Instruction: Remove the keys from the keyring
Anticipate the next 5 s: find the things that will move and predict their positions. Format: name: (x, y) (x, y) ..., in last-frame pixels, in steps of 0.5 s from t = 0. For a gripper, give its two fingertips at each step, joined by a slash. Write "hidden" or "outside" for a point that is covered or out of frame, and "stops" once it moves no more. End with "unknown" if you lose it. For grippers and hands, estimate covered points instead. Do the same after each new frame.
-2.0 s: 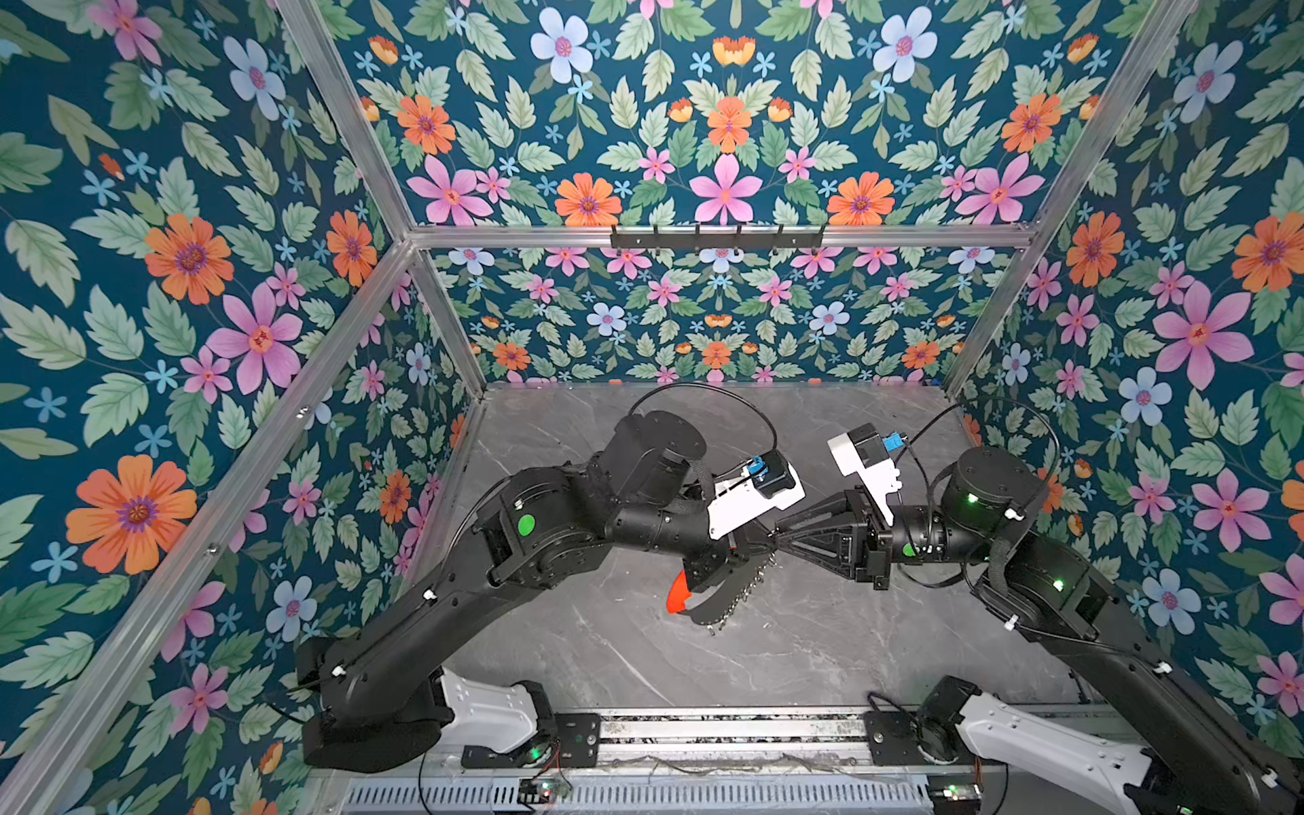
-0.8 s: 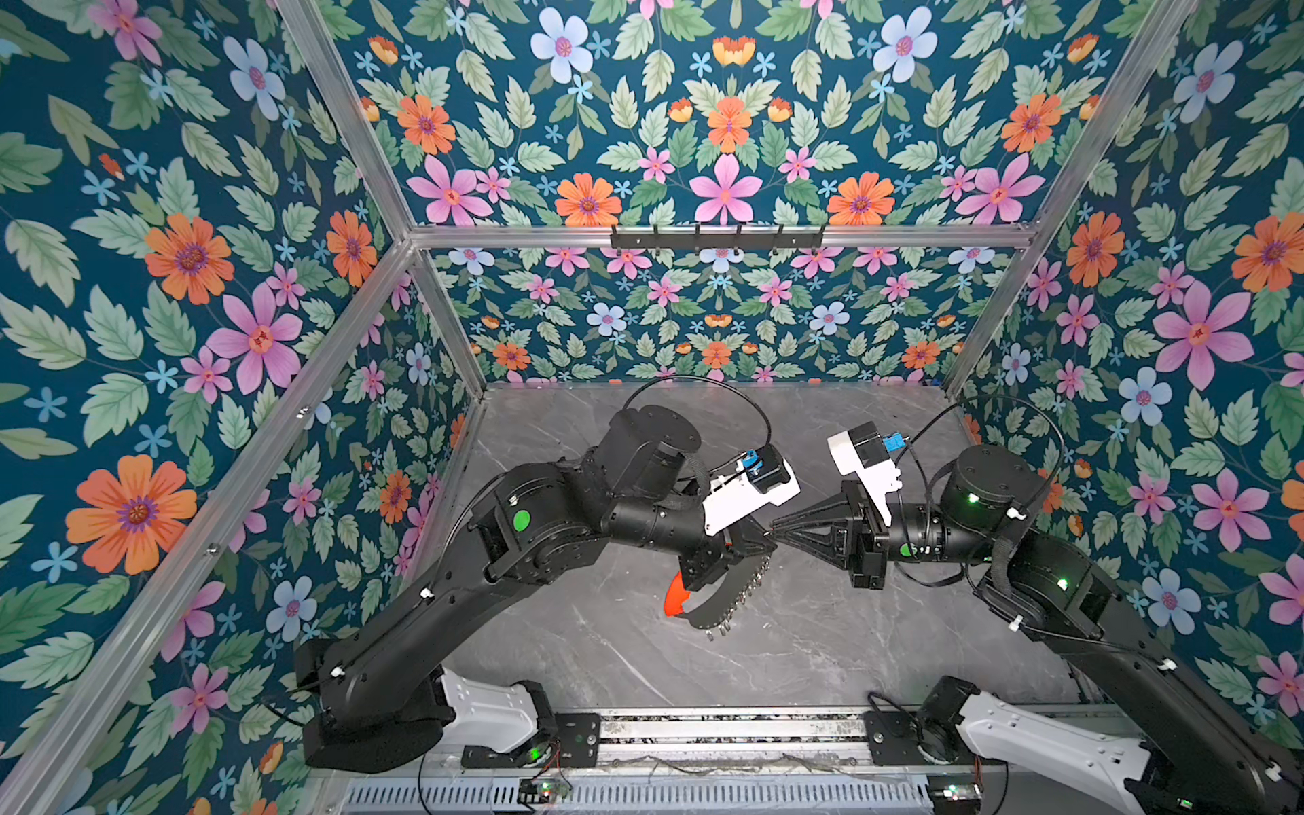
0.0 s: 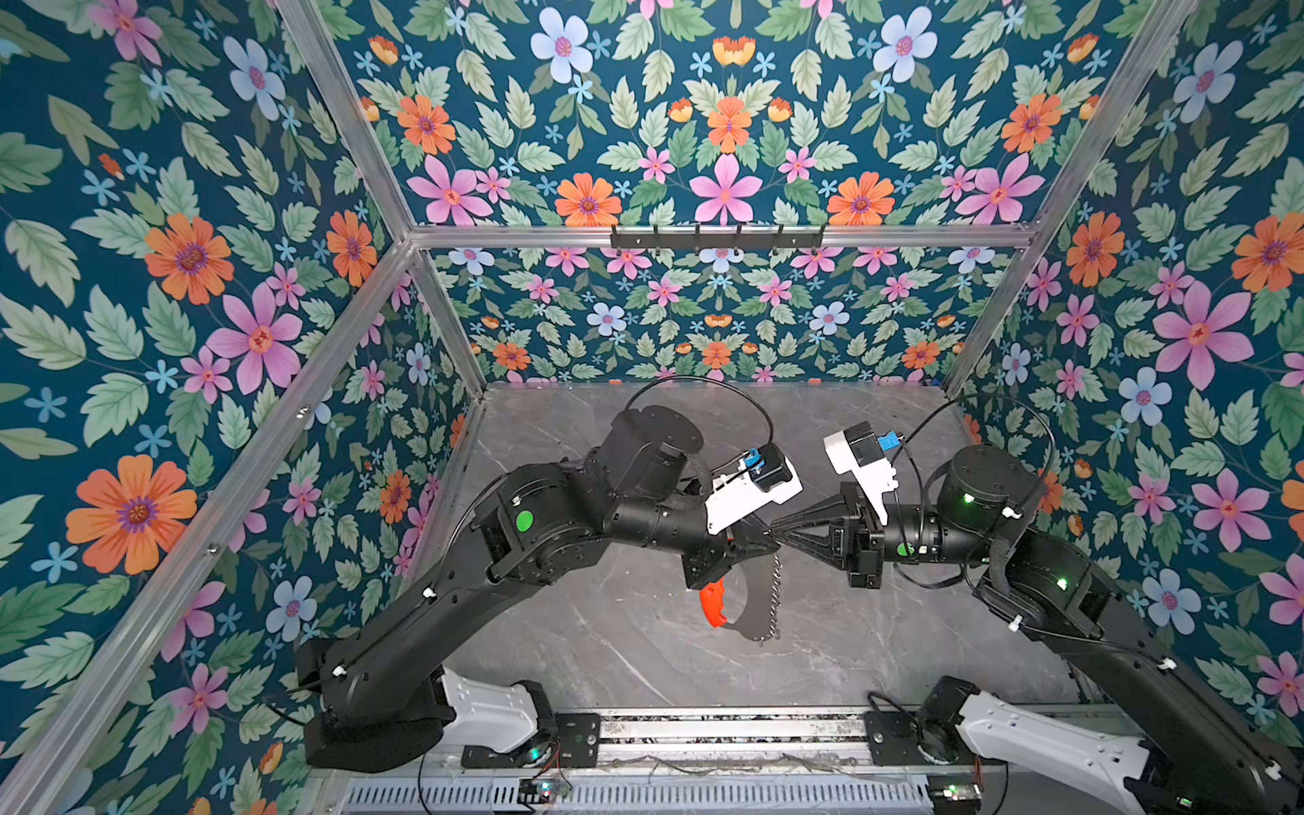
robot's right gripper: (772, 531)/(772, 530) (780, 538)/(779, 523) (775, 558)/(776, 534) (769, 558)/(766, 533) (768, 550)/(767, 541) stops

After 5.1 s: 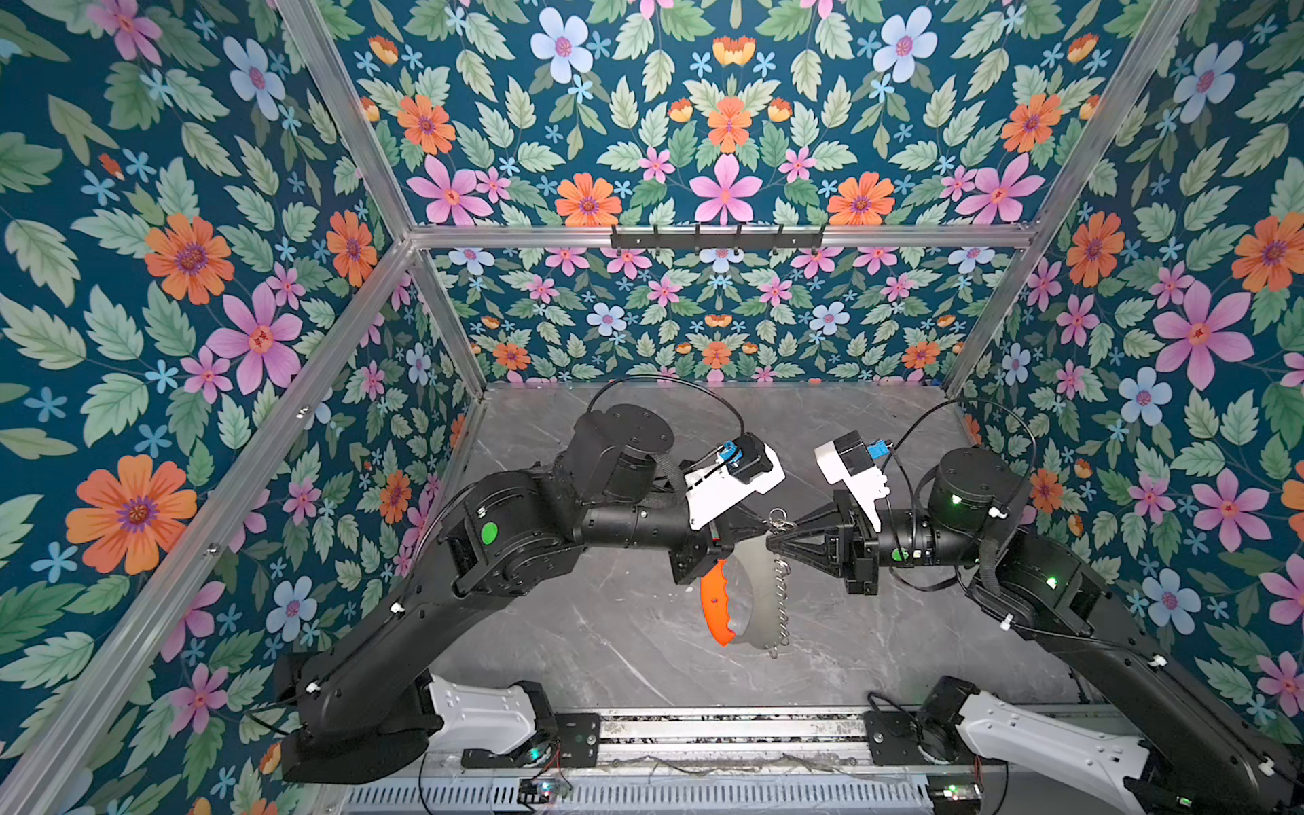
robot's right gripper: (769, 542)/(769, 541) (787, 562)/(787, 540) (788, 528)/(791, 513) (785, 527)/(788, 515) (784, 520)/(784, 520) (779, 522)/(779, 522) (805, 528)/(808, 515) (783, 532)/(784, 523) (783, 532)/(783, 531) (778, 531)/(778, 530) (776, 541)/(776, 523)

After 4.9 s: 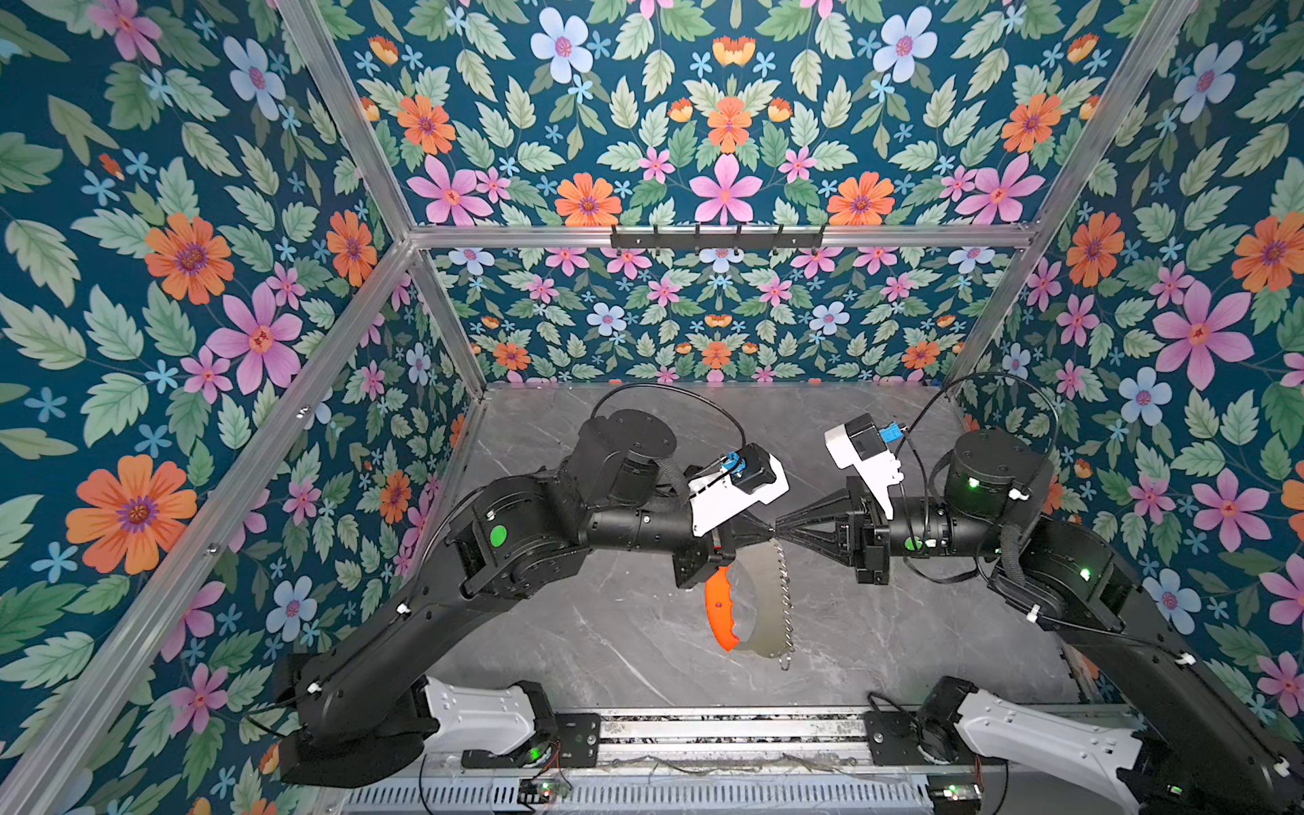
metal keyring plate with orange handle: (748, 599) (755, 591) (751, 594) (746, 597) (750, 599) (757, 604) (760, 604) (754, 588) (748, 562) (753, 572) (758, 582)
robot's right gripper: (776, 528)/(776, 527) (773, 545)/(773, 526) (773, 538)/(773, 535) (773, 539)/(773, 538) (770, 541)/(770, 540) (771, 546)/(771, 544) (772, 548)/(772, 547) (777, 560)/(779, 538) (788, 550)/(790, 529) (781, 551)/(781, 536) (778, 545)/(778, 541)

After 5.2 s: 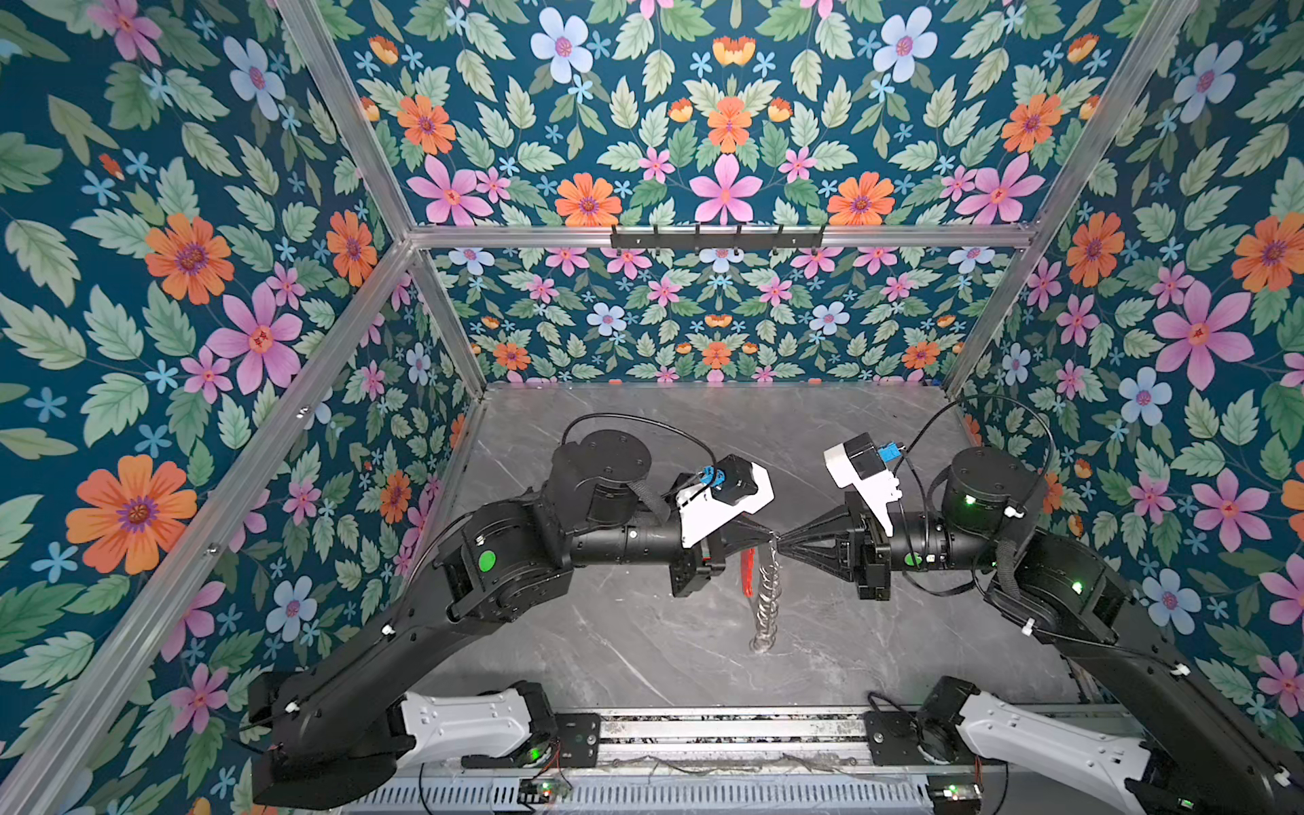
robot's left gripper: (771, 536)/(771, 536) (774, 533)/(774, 533) (782, 529)/(782, 529) (781, 530)/(781, 530) (775, 517)/(780, 533) (775, 534)/(779, 553) (780, 544)/(783, 562) (781, 556)/(781, 556) (776, 542)/(776, 542) (776, 526)/(776, 526) (780, 523)/(780, 523)

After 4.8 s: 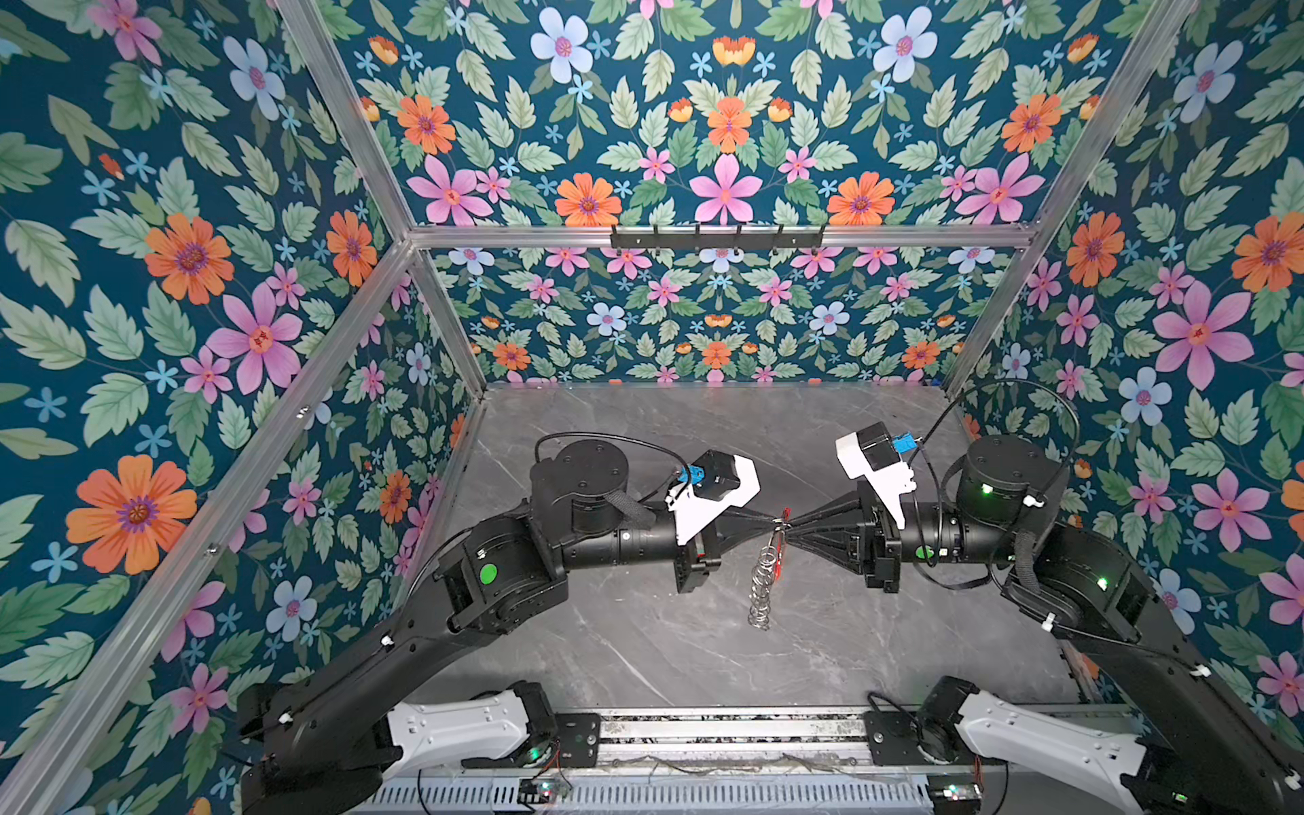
small red-headed key: (784, 520) (770, 515) (767, 509) hidden (756, 520) hidden hidden (782, 520) stops

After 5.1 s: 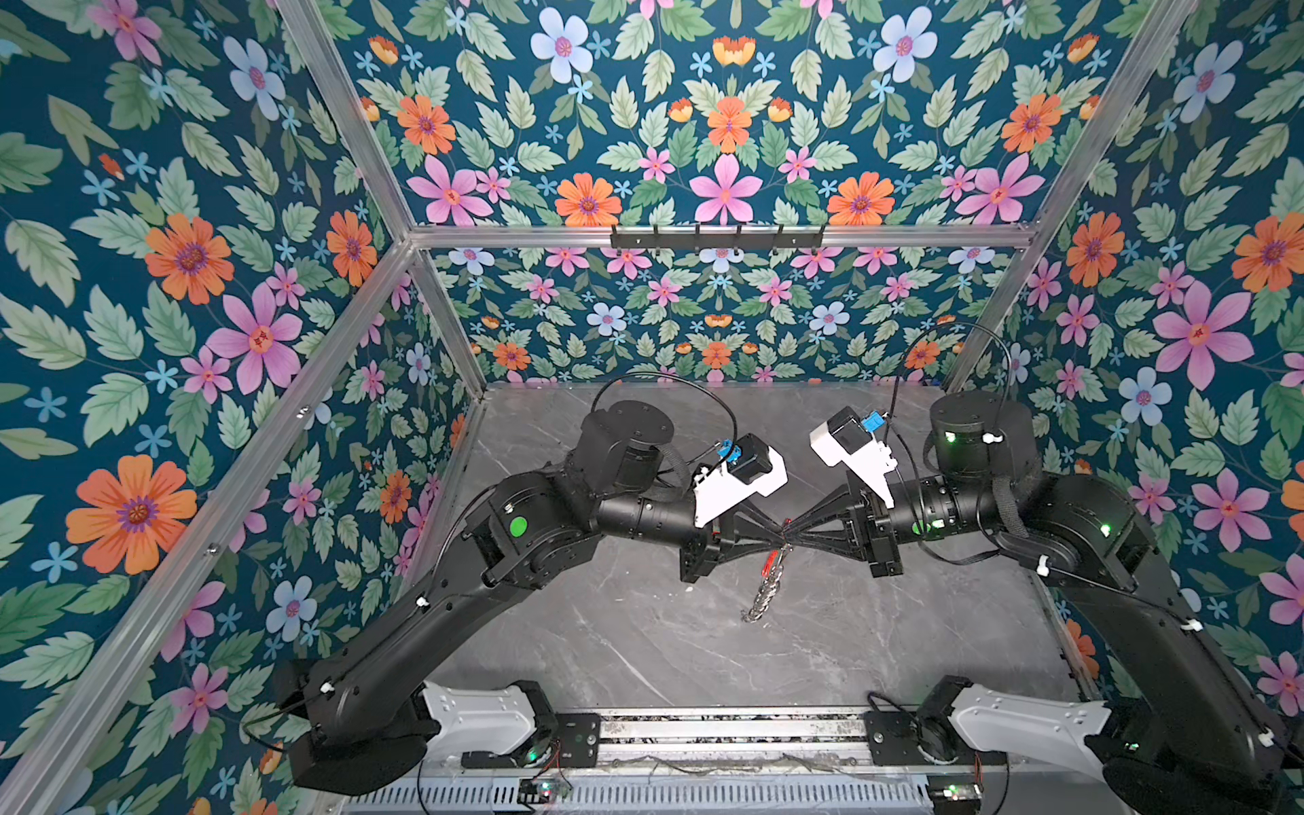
robot's right gripper: (786, 535)/(786, 534) (785, 534)/(785, 534) (782, 534)/(782, 527) (796, 540)/(797, 518) (803, 545)/(806, 520) (797, 547)/(801, 523) (786, 550)/(791, 525) (784, 542)/(790, 521) (785, 536)/(785, 536) (783, 555)/(788, 531) (802, 520)/(808, 500)

